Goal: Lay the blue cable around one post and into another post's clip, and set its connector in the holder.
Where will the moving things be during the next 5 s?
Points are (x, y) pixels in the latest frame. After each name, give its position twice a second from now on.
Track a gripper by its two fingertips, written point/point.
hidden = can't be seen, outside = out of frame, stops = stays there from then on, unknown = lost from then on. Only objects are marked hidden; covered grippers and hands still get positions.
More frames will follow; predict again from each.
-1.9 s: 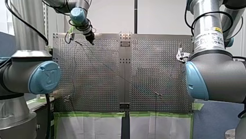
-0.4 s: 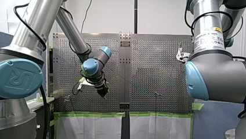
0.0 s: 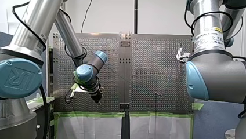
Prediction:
left gripper: (100, 104)/(101, 104) (93, 109)/(95, 108) (98, 105)/(99, 104) (102, 101)/(103, 100) (104, 96)/(105, 94) (106, 91)/(106, 89) (107, 85)/(108, 84) (108, 82)/(108, 81) stops

